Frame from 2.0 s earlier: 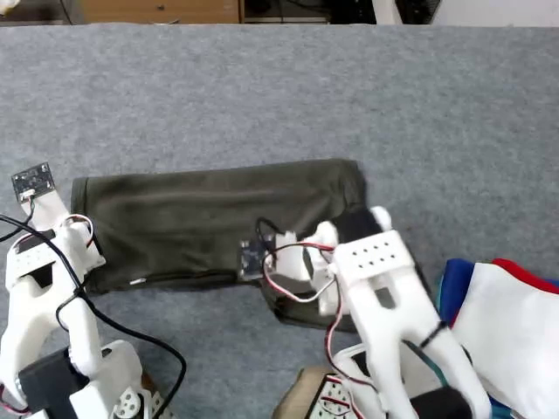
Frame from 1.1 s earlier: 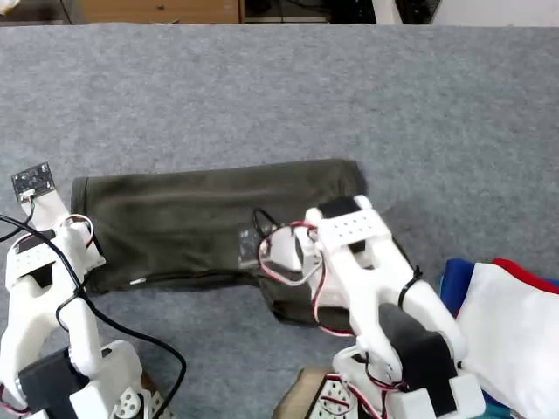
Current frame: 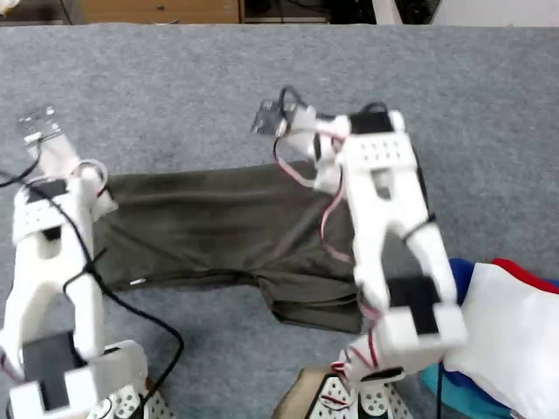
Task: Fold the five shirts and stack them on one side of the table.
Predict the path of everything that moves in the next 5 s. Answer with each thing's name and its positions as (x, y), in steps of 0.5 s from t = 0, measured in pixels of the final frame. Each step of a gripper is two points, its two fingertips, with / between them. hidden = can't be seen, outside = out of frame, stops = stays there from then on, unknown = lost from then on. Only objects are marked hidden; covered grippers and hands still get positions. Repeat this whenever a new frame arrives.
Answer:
dark olive green shirt: (231, 236) (231, 236) (231, 236) (231, 236) (239, 217) stops
left gripper: (106, 216)/(98, 221) (108, 203)/(100, 208) stops
right gripper: (340, 193)/(348, 178) (342, 166)/(357, 152) (345, 172)/(353, 164) (345, 173)/(352, 166) (343, 143)/(350, 136) (347, 139)/(361, 127) (357, 160)/(370, 147) (341, 235)/(349, 224) (341, 248)/(348, 239) (342, 259)/(348, 247) (342, 266)/(348, 255)

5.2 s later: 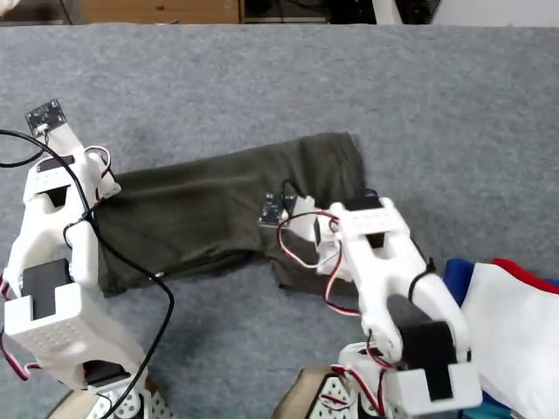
dark olive green shirt: (241, 216) (241, 216) (241, 215) (238, 214) (229, 210) (222, 206) (219, 205) stops
left gripper: (107, 202)/(99, 207) (107, 202)/(99, 207) (107, 202)/(99, 207) (107, 202)/(99, 207) (107, 202)/(99, 207) (107, 202)/(99, 207) (107, 202)/(99, 207) (107, 202)/(99, 207) (104, 200)/(95, 206) (97, 196)/(86, 202) (94, 195)/(77, 203)
right gripper: (342, 270)/(348, 258) (353, 281)/(355, 260) (331, 292)/(331, 264) (327, 274)/(328, 261) (323, 238)/(323, 229) (315, 205)/(315, 196) (307, 182)/(306, 172) (305, 176)/(308, 161) (320, 174)/(330, 154) (352, 148)/(367, 135) (379, 130)/(399, 123)

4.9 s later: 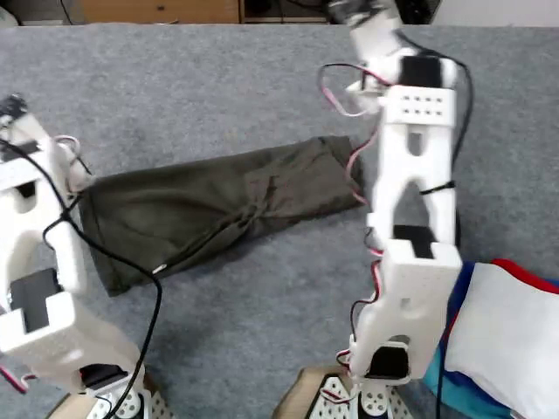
dark olive green shirt: (218, 204) (218, 204) (218, 204) (218, 204) (218, 204) (219, 204) (228, 201) (249, 196) (275, 190) (289, 184) (293, 184)
left gripper: (91, 193)/(79, 200) (107, 205)/(69, 214) (113, 219)/(74, 230) (112, 225)/(93, 230) (114, 220)/(89, 225) (117, 219)/(104, 224) (142, 205)/(134, 209) (197, 180)/(189, 183) (263, 153)/(255, 155) (325, 144)/(316, 147) (339, 158)/(326, 161)
right gripper: (377, 127)/(397, 120) (387, 140)/(405, 138) (389, 142)/(406, 141) (389, 142)/(406, 141) (389, 142)/(406, 141) (389, 142)/(406, 141) (409, 140)/(427, 141) (425, 139)/(442, 142) (428, 140)/(445, 143) (443, 143)/(460, 148) (443, 143)/(460, 148)

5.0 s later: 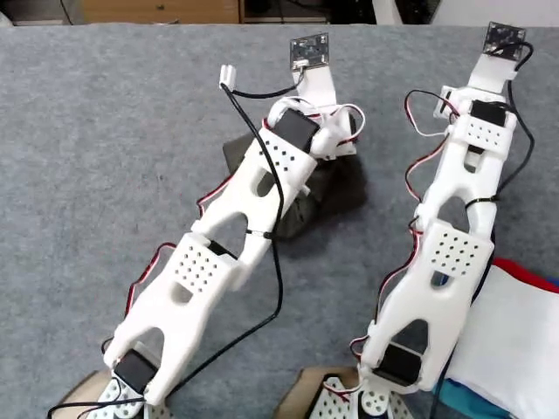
dark olive green shirt: (293, 184) (293, 182) (293, 182) (293, 182) (294, 183) (295, 183) (298, 184) (309, 189) stops
left gripper: (339, 158)/(326, 161) (306, 121)/(289, 127) (291, 162)/(282, 166) (327, 181)/(318, 184) (320, 183)/(312, 186) (304, 181)/(295, 185) (295, 180)/(286, 183) (308, 179)/(300, 182) (310, 177)/(301, 180) (346, 194)/(337, 197) (335, 178)/(327, 181)
right gripper: (443, 143)/(460, 148) (443, 143)/(460, 148) (443, 143)/(460, 148) (452, 145)/(468, 151) (458, 145)/(474, 154) (464, 146)/(480, 156) (469, 147)/(484, 157) stops

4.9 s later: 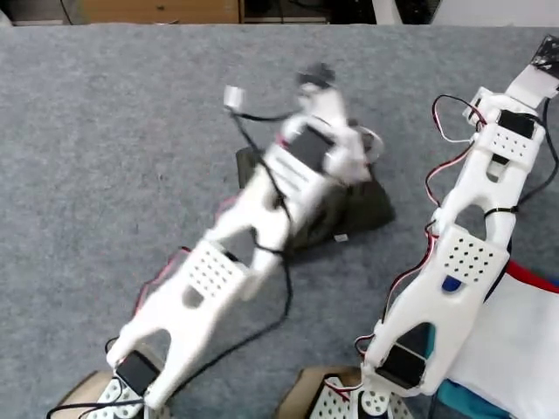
dark olive green shirt: (313, 189) (309, 186) stops
left gripper: (350, 181)/(341, 184) (275, 165)/(267, 169) (236, 157)/(228, 162) (223, 155)/(215, 160) (218, 155)/(211, 159) stops
right gripper: (469, 147)/(484, 157) (469, 147)/(484, 157) (429, 138)/(446, 142) (377, 142)/(391, 136) (332, 170)/(342, 161) (312, 183)/(320, 173) (306, 182)/(312, 171) (313, 186)/(319, 176) (355, 200)/(363, 190) (373, 203)/(382, 192) (370, 196)/(379, 183)

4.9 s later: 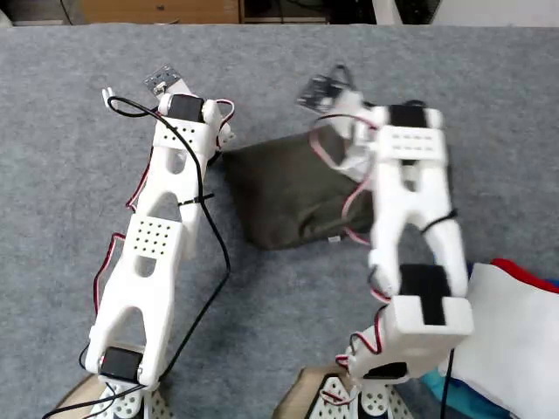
dark olive green shirt: (305, 185) (305, 185) (305, 185) (305, 185) (305, 185) (305, 185) (310, 186) (337, 190) (364, 193) (438, 219) (500, 284)
left gripper: (218, 155)/(211, 159) (218, 155)/(211, 159) (218, 155)/(211, 159) (218, 155)/(211, 159) (218, 155)/(211, 159) (218, 155)/(211, 159) (216, 154)/(208, 158) (204, 149)/(197, 154) (192, 145)/(185, 149) (188, 143)/(181, 148) (188, 143)/(181, 148)
right gripper: (367, 196)/(376, 183) (381, 196)/(394, 183) (395, 197)/(413, 183) (401, 197)/(424, 185) (376, 197)/(402, 195) (352, 197)/(380, 204) (338, 196)/(367, 210) (370, 191)/(390, 201) (402, 186)/(413, 192) (476, 207)/(483, 213) (546, 292)/(549, 300)

